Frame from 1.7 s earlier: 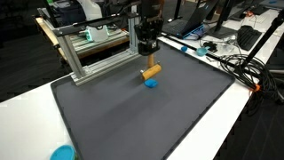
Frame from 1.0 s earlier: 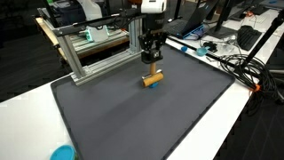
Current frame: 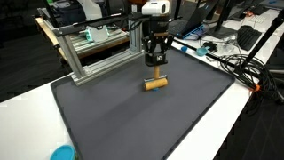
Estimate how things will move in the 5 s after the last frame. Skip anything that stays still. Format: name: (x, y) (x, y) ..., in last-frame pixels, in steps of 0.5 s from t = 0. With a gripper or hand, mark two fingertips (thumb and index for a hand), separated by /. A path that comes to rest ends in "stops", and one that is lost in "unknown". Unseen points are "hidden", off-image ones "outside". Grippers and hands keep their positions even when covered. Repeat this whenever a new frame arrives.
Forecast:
wooden roller with black mount: (156, 73) (162, 70) (170, 54) (168, 51) (162, 58) (158, 60) (156, 60) (154, 64) (155, 66) (156, 68) (156, 70)
gripper: (153, 61)/(162, 60) (156, 60)/(166, 59) (162, 28)/(171, 25) (167, 33)/(171, 30) (159, 46)/(161, 42) (160, 45)/(158, 42) (156, 47)/(151, 43) (156, 50)/(151, 47) (157, 55)/(152, 52) (160, 56)/(155, 51) (160, 59)/(155, 54)

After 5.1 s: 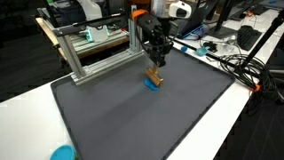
wooden roller with black mount: (156, 70) (155, 71) (155, 71) (155, 71) (155, 72) (154, 72) (153, 73) (147, 75) (142, 77) (144, 75) (146, 74)
gripper: (160, 60)/(154, 55) (160, 61)/(154, 56) (160, 61)/(154, 57) (160, 62)/(155, 57) (161, 61)/(155, 57) (161, 61)/(155, 57) (161, 61)/(155, 57) (158, 62)/(152, 58) (147, 69)/(141, 64) (150, 61)/(145, 55) (150, 63)/(145, 57)

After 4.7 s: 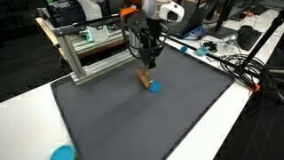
wooden roller with black mount: (146, 73) (147, 74) (147, 75) (148, 77) (152, 79) (154, 76) (153, 73) (149, 76) (146, 76) (143, 67) (142, 41)
gripper: (150, 62)/(145, 56) (150, 63)/(146, 57) (150, 63)/(146, 57) (151, 66)/(148, 60) (153, 66)/(150, 61) (158, 59)/(154, 54) (157, 60)/(154, 55) (153, 64)/(150, 59) (152, 65)/(148, 59) (147, 61)/(145, 55) (138, 21)/(141, 15)

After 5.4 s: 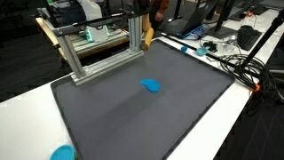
wooden roller with black mount: (146, 28) (146, 30) (141, 29) (142, 22) (143, 16) (139, 20) (135, 19) (132, 17) (131, 20) (127, 22) (122, 22)
human hand: (156, 19)/(158, 21) (152, 15)/(154, 17) (155, 15)/(157, 17) (156, 15)/(158, 17) stops
gripper: (141, 6)/(144, 1) (141, 10)/(144, 5) (136, 13)/(142, 8) outside outside outside (127, 4)/(135, 2) outside (125, 4)/(132, 2) (123, 6)/(130, 5) (117, 7)/(123, 5)

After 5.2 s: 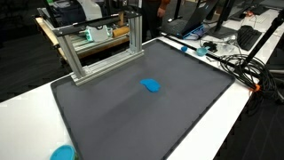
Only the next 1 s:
wooden roller with black mount: (121, 21) (121, 21) (123, 27)
gripper: (116, 7)/(124, 5) (111, 4)/(125, 1) (102, 0)/outside

